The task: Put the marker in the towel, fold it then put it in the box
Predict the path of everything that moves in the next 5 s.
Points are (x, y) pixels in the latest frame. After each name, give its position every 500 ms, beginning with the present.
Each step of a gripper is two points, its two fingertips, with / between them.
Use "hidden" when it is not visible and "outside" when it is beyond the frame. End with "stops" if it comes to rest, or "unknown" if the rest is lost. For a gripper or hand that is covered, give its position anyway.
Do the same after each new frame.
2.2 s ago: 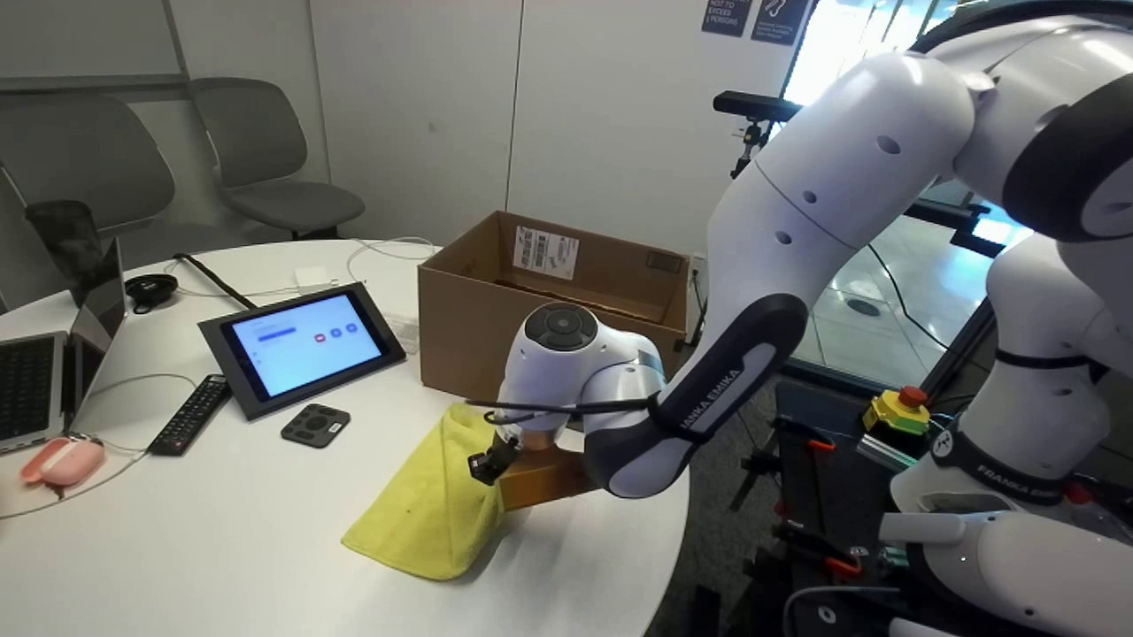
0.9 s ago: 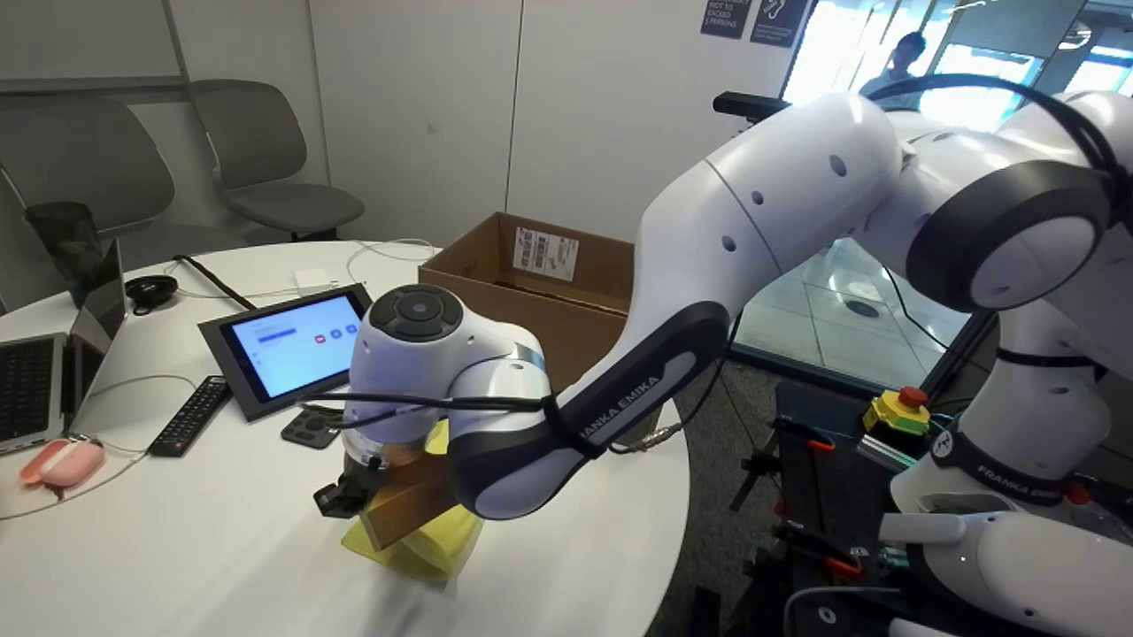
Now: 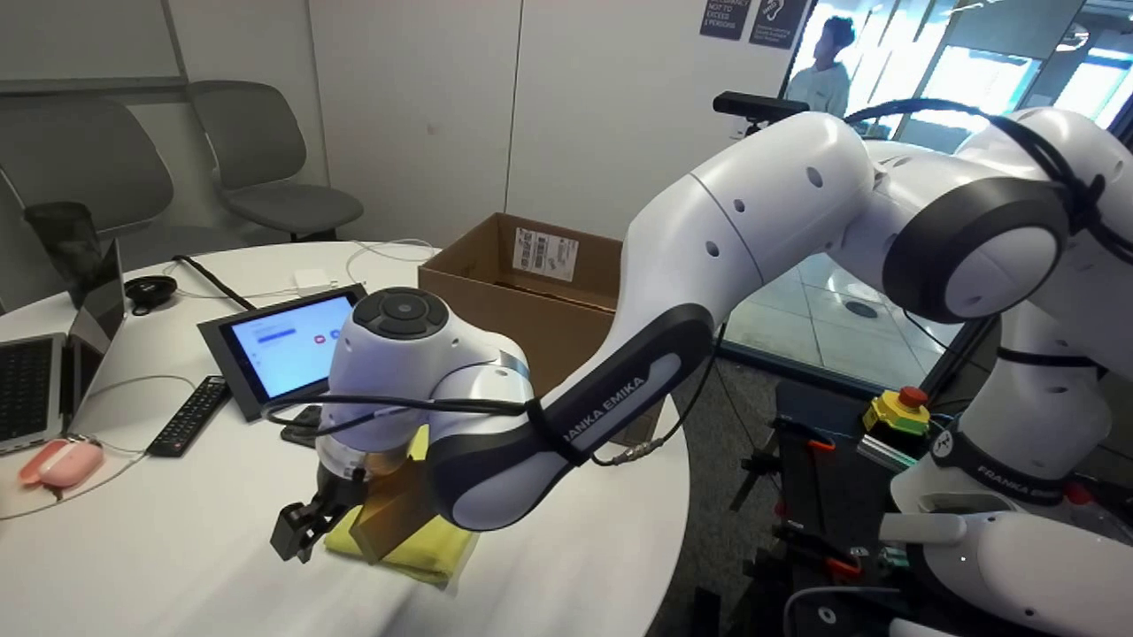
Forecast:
gripper: (370, 506)/(304, 551) (409, 506)/(370, 563) (444, 492)/(439, 548) (430, 513)/(449, 572) (424, 529)/(455, 584) (433, 549)/(468, 601) (432, 552)/(468, 604) (421, 543)/(455, 594) (420, 548)/(449, 593) (423, 550)/(430, 564) (424, 545)/(426, 549)

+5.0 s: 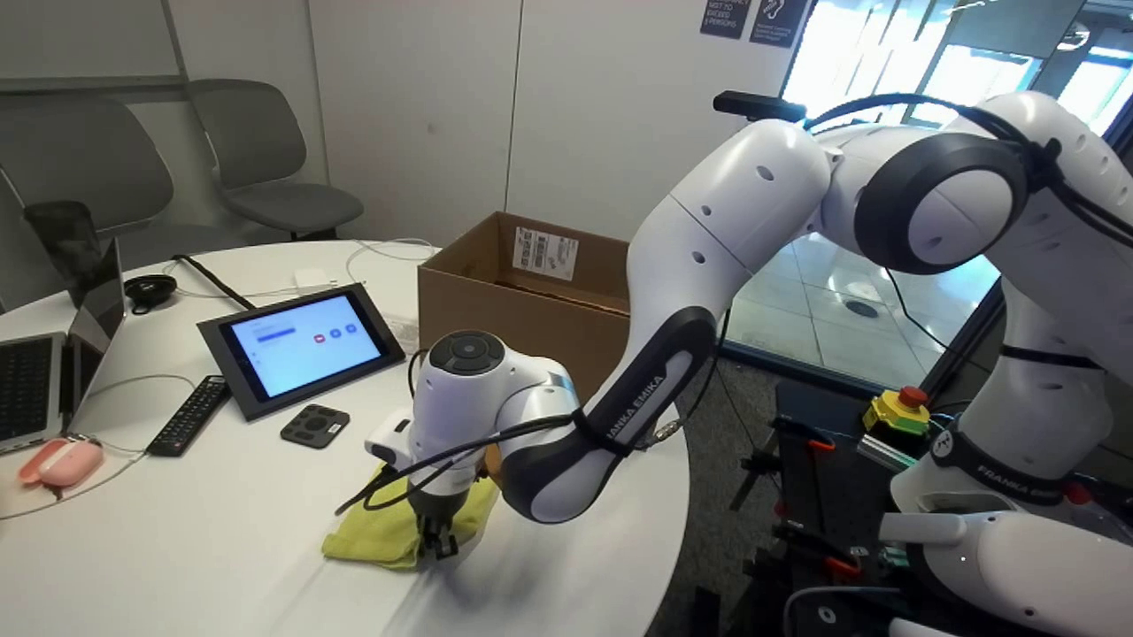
yellow towel: (413, 497) (427, 480) (453, 453) (465, 453) (470, 452) (477, 463) (471, 503) (467, 529) stops
gripper: (424, 545)/(426, 549) (437, 508)/(436, 512) (465, 467)/(463, 471) (500, 473)/(498, 476) (503, 468)/(500, 472) (507, 476)/(486, 499) (504, 525)/(474, 568) (487, 584)/outside (490, 537)/(463, 582) (509, 464)/(481, 498) (540, 441)/(511, 473)

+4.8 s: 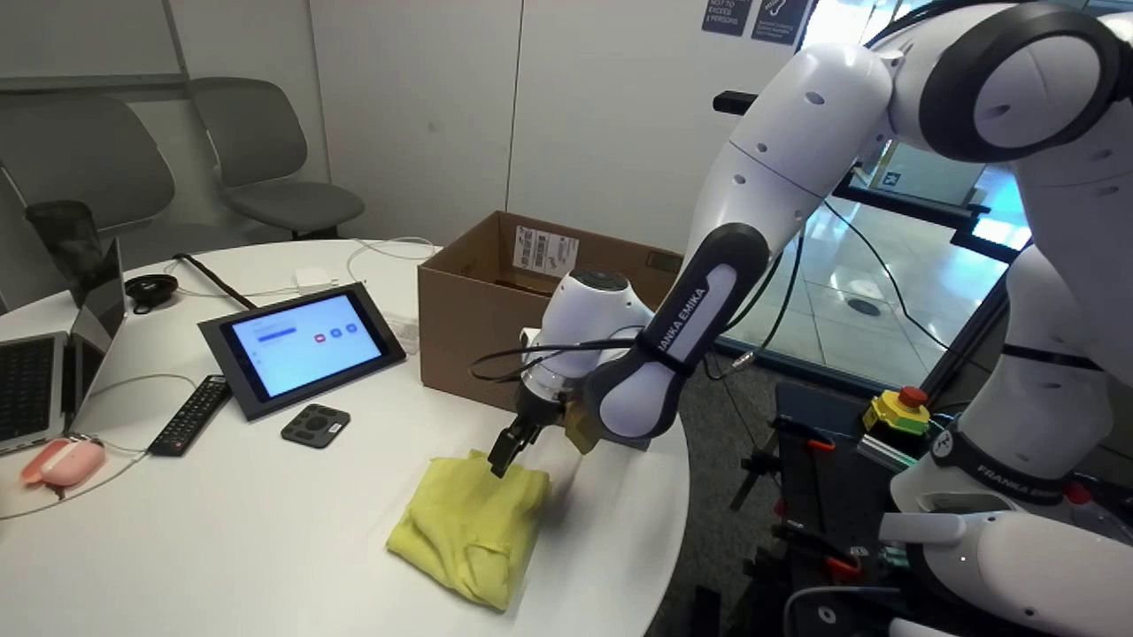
yellow towel: (467, 529) (467, 529) (467, 529) (469, 527) (470, 525) (473, 521) (476, 517) (472, 518) (466, 518) (457, 551) (449, 571)
gripper: (527, 442)/(498, 474) (556, 450)/(526, 482) (573, 463)/(537, 492) (564, 470)/(522, 492) (552, 470)/(508, 487) (533, 475)/(510, 483) (522, 479)/(516, 482) (513, 478)/(510, 479) (495, 469)/(492, 470) (480, 526)/(477, 528) (464, 556)/(462, 560)

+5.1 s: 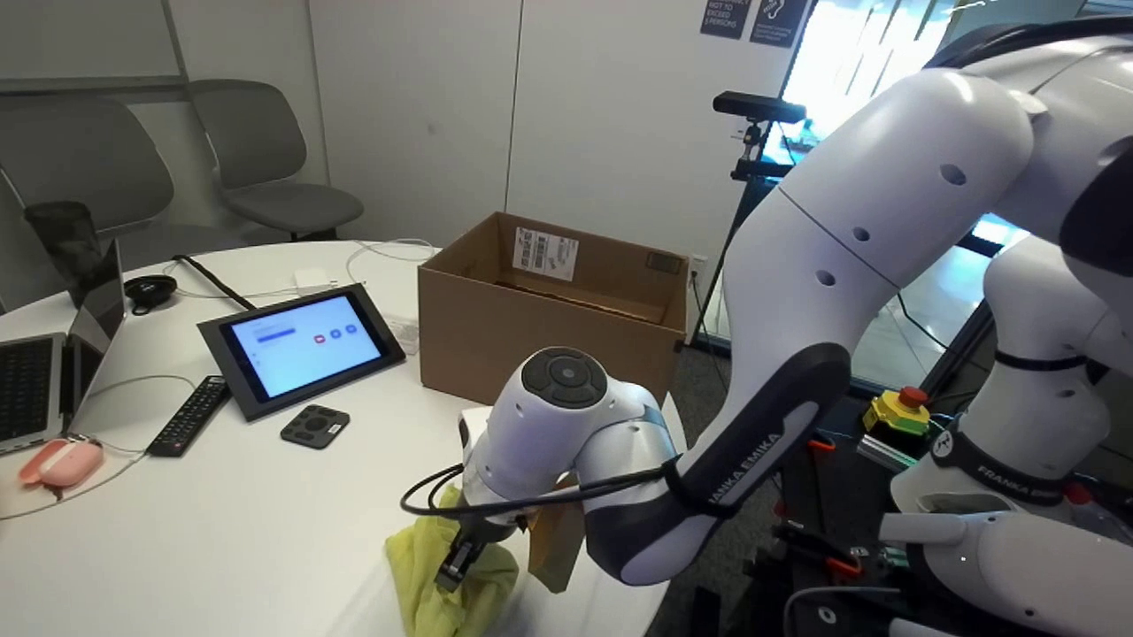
yellow towel: (448, 573) (441, 587) (433, 600) (427, 612) stops
gripper: (460, 558)/(458, 563) (440, 609)/(439, 615) (432, 615)/(432, 632) (422, 592)/outside (401, 597)/outside (413, 603)/outside (438, 605)/outside (454, 622)/outside (456, 619)/outside (449, 619)/outside (442, 635)/outside

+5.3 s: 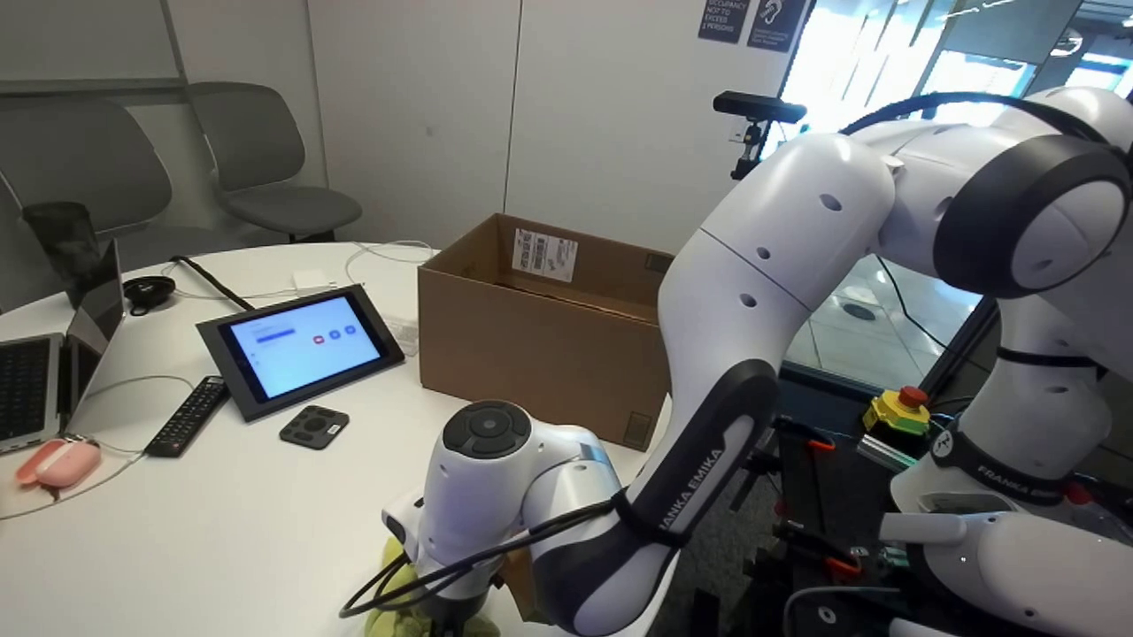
yellow towel: (430, 612) (432, 522) (433, 432) (465, 341) (517, 249) (555, 216) (574, 250) (592, 282) (575, 290) hidden hidden
gripper: outside (437, 603)/(437, 606) (436, 482)/(435, 484) (454, 328)/(452, 330) (502, 221)/(500, 222) (554, 219)/(552, 219) (582, 253)/(580, 253) (573, 267)/(571, 267) (580, 273)/(563, 268) (596, 265)/(556, 253) (591, 222)/(544, 212)

